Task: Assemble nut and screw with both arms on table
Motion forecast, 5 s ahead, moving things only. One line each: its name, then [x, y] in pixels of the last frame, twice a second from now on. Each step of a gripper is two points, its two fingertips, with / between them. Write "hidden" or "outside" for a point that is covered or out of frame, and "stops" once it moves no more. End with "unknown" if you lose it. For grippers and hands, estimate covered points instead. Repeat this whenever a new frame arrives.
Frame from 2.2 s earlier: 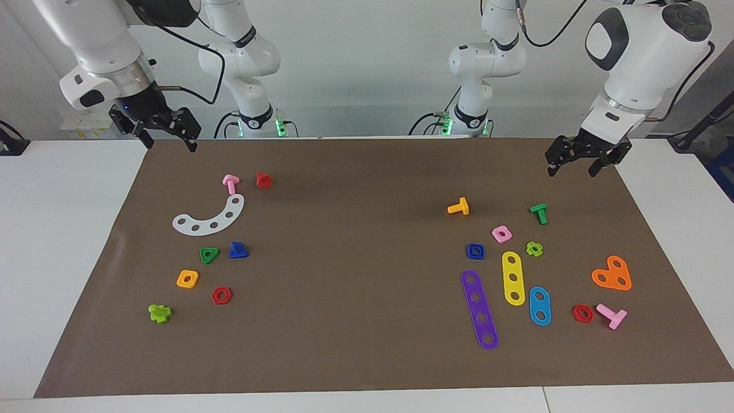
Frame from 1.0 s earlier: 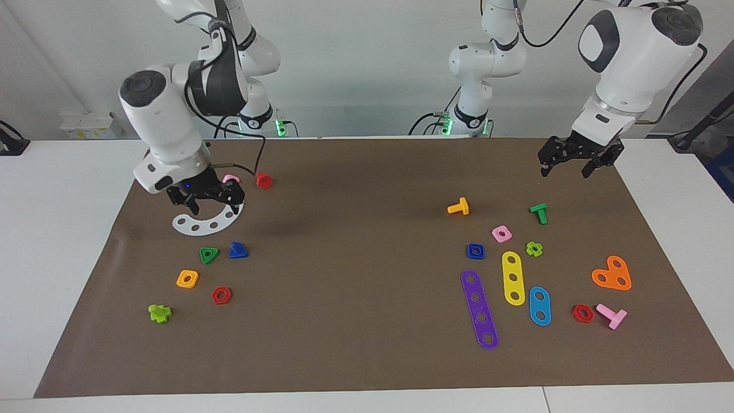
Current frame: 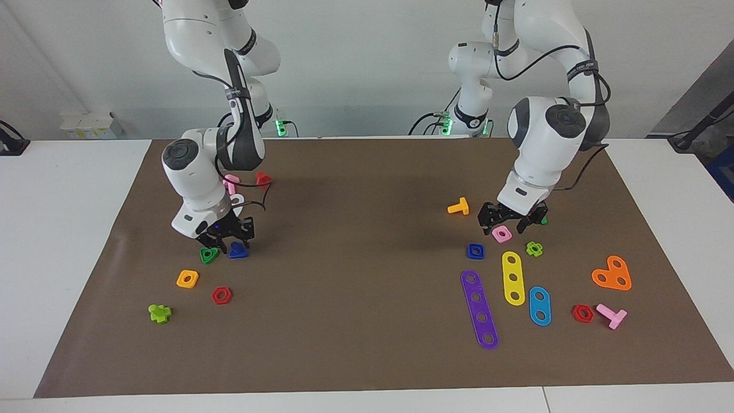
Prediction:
blue triangular screw: [239, 250] [239, 250] [243, 248] [247, 247] [264, 242] [331, 233] [369, 237] [374, 244] stops
blue square nut: [475, 251] [475, 251] [476, 252] [476, 252] [478, 252] [481, 252] [479, 251] [472, 249] [436, 242] [402, 239] [381, 238]
robot's left gripper: [488, 233]/[519, 231] [465, 251]/[491, 251] [466, 252]/[489, 253] [467, 251]/[486, 252] [470, 252]/[485, 253] [473, 252]/[488, 253] [471, 250]/[487, 251] [463, 249]/[479, 249] [433, 245]/[449, 244] [390, 238]/[406, 237] [370, 237]/[385, 236]
robot's right gripper: [225, 251]/[247, 246] [229, 251]/[245, 248] [233, 253]/[241, 251] [234, 253]/[240, 251] [255, 243]/[262, 242] [334, 231]/[341, 231] [371, 238]/[377, 238] [366, 244]/[380, 245] [305, 229]/[339, 235] [200, 205]/[238, 211] [149, 148]/[190, 153]

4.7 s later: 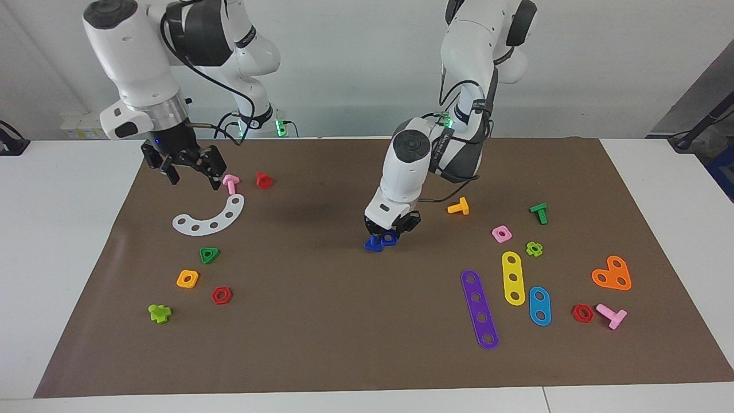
blue square nut: [389, 239] [376, 237] stops
robot's left gripper: [379, 239]/[395, 237] [368, 237]/[383, 236] [368, 238]/[383, 236] [366, 237]/[382, 236] [367, 238]/[381, 236] [366, 239]/[381, 238] [359, 240]/[388, 237] [376, 248]/[406, 243] [474, 238]/[507, 235] [544, 195]/[578, 192] [546, 173]/[584, 170]
robot's right gripper: [177, 181]/[215, 186] [143, 139]/[184, 143] [149, 140]/[189, 145] stops

